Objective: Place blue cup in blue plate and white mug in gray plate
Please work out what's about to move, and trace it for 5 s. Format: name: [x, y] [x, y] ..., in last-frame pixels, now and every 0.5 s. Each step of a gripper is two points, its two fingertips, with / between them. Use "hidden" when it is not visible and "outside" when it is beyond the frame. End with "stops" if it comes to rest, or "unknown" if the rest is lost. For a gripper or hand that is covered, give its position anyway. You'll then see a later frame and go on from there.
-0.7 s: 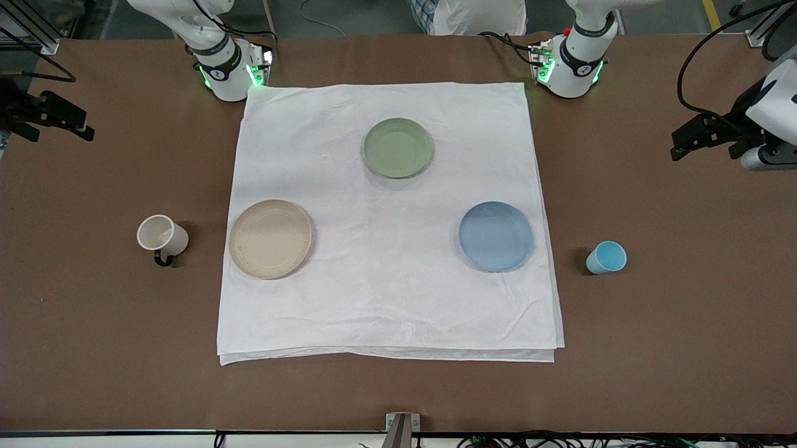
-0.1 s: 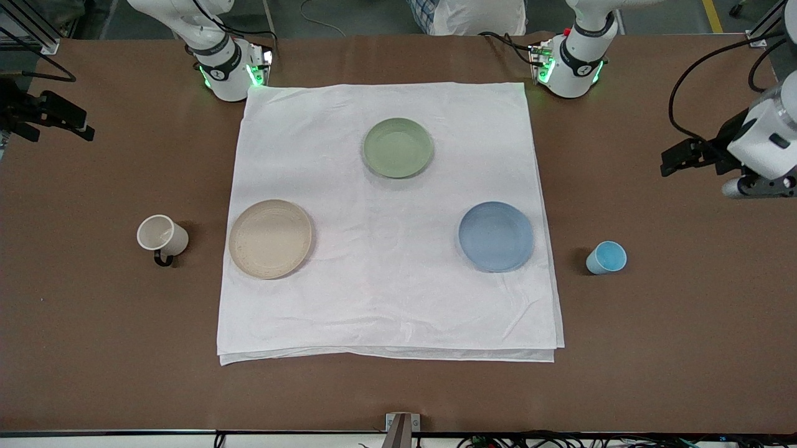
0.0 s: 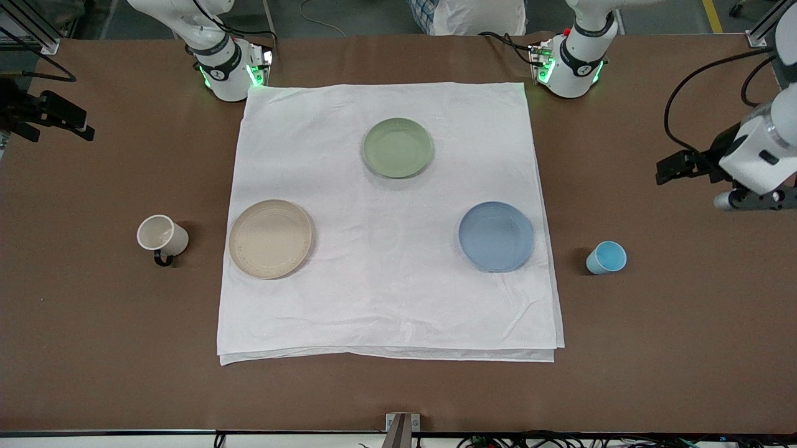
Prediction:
blue cup: [606, 258] [606, 258] [606, 258] [606, 258] [595, 253] [558, 239] [510, 226] [496, 228] stops
white mug with black handle: [163, 236] [163, 236] [163, 236] [163, 236] [164, 236] [167, 234] [220, 220] [258, 220] [264, 222] stops
robot's left gripper: [659, 182]/[707, 180] [634, 234]/[673, 231] [626, 248]/[660, 243] [610, 257]/[636, 252] [609, 257]/[614, 256] [565, 236]/[566, 236] [508, 220]/[509, 220] [501, 226]/[506, 223] [520, 243]/[550, 230] [609, 247]/[654, 236] [667, 201]/[722, 195]
robot's right gripper: [41, 137]/[91, 136] [39, 157]/[88, 157] [78, 235]/[120, 237] [132, 257]/[165, 259] [154, 257]/[176, 258] [161, 257]/[168, 257] [209, 243]/[215, 244] [257, 239]/[263, 240] [245, 242]/[267, 243] [156, 234]/[194, 233] [61, 210]/[105, 210]

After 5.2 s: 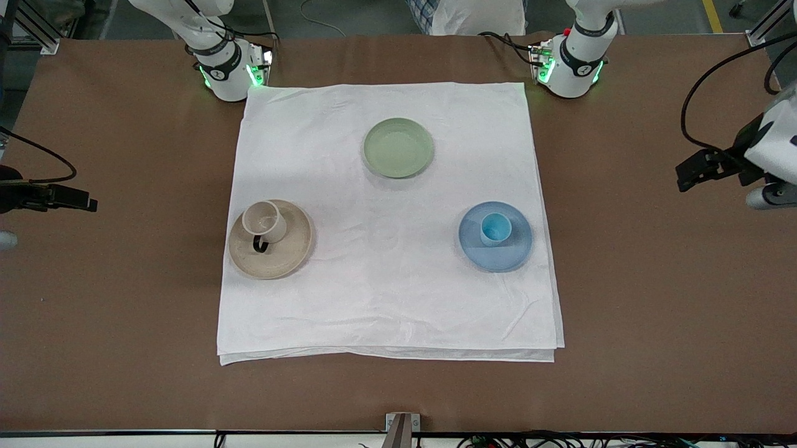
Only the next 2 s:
robot's left gripper: [684, 185]/[740, 179] [704, 160]/[759, 157] [684, 140]/[739, 140] [676, 139]/[730, 138] [677, 139]/[732, 139]
robot's right gripper: [49, 206]/[94, 205] [49, 180]/[96, 181] [54, 140]/[103, 139] stops

